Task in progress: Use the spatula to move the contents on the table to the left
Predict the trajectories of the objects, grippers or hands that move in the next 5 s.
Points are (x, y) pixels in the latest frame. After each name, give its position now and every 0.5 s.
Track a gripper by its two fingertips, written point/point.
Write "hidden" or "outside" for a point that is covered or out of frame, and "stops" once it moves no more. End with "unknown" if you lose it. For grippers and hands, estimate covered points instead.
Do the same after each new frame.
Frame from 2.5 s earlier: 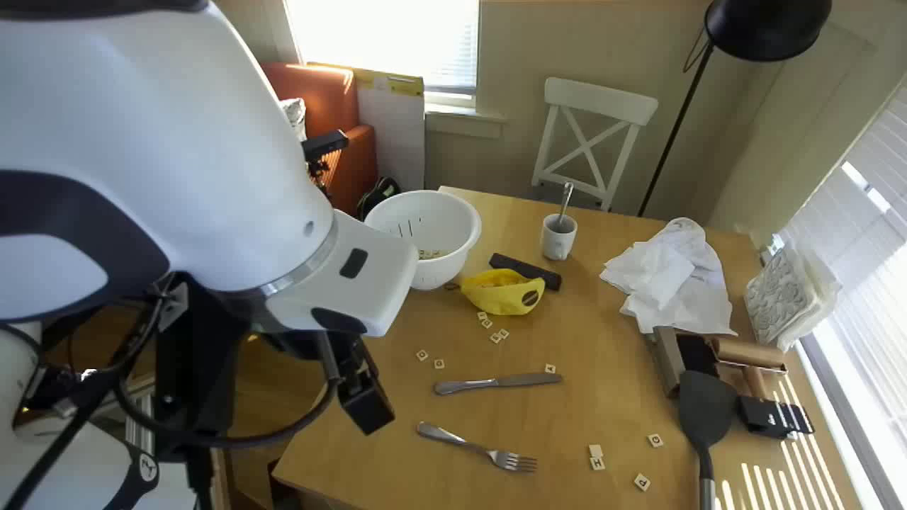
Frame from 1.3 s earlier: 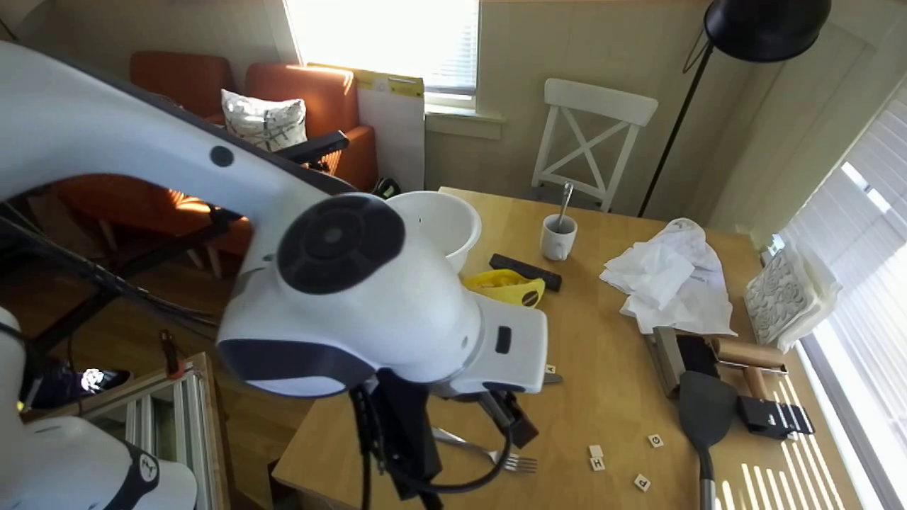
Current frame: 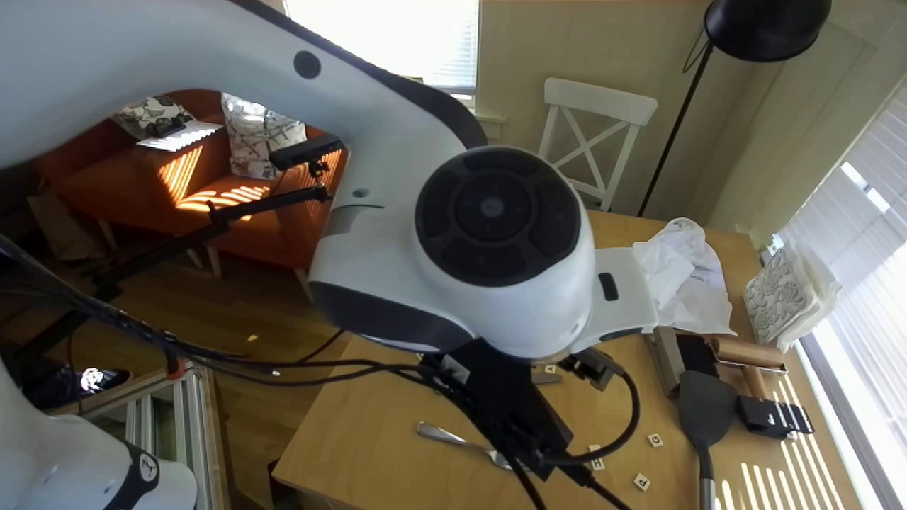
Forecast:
gripper: (581, 372)/(520, 332) (612, 390)/(546, 364) (692, 447)/(619, 425) (755, 491)/(676, 470) (759, 498)/(683, 479) (759, 499)/(683, 480) outside/(680, 503) outside outside outside outside

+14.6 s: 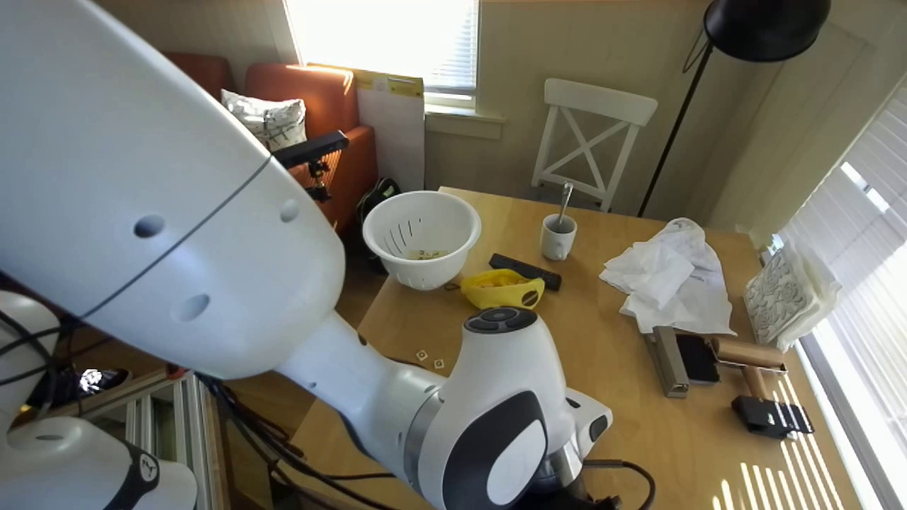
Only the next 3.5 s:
gripper: outside (579, 504)/(563, 499) (607, 479)/(592, 474) (615, 480)/(600, 477) (634, 477)/(598, 470) (673, 482)/(603, 455) (577, 459)/(524, 413) (472, 479)/(441, 418)

